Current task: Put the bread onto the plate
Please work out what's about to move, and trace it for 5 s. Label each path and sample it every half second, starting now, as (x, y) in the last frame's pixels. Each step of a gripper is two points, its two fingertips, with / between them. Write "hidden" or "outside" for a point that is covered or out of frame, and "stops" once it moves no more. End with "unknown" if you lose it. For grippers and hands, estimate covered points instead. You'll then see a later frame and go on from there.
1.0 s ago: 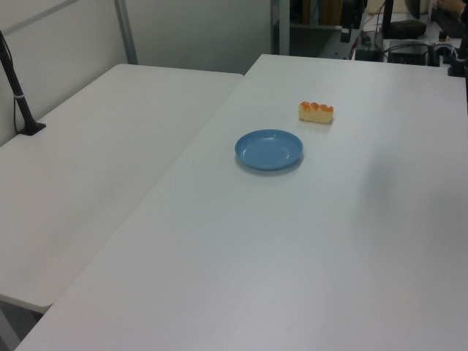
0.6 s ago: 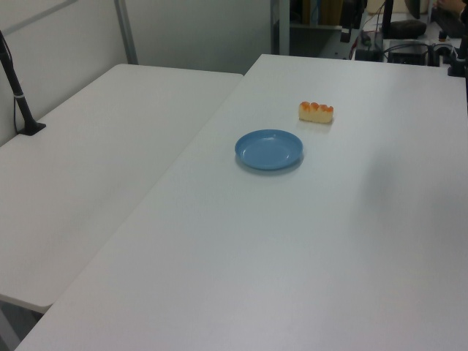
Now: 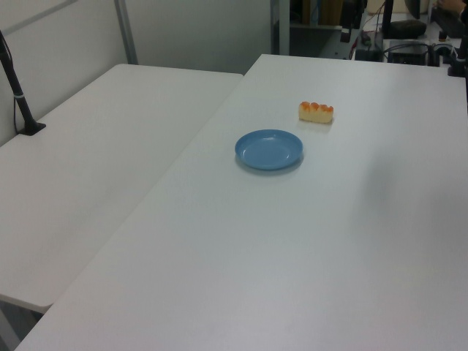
gripper: (355, 29)/(345, 42) (354, 31)/(344, 44) (351, 35)/(345, 48) (352, 34)/(346, 48) (353, 33)/(347, 47) (352, 25)/(349, 40) (343, 32)/(339, 48) (327, 63)/(319, 77) (321, 83)/(310, 98) (324, 95)/(315, 110) (325, 103)/(316, 117)

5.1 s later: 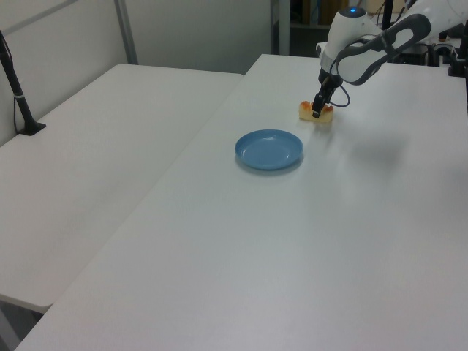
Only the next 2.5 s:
bread roll: (316, 113) (322, 108) (320, 97) (290, 124) (273, 132) (273, 146)
gripper: (325, 104)/(316, 117) (328, 104)/(322, 111) (328, 90)/(323, 97) (298, 121)/(290, 128) (281, 129)/(272, 137) (284, 124)/(267, 140)

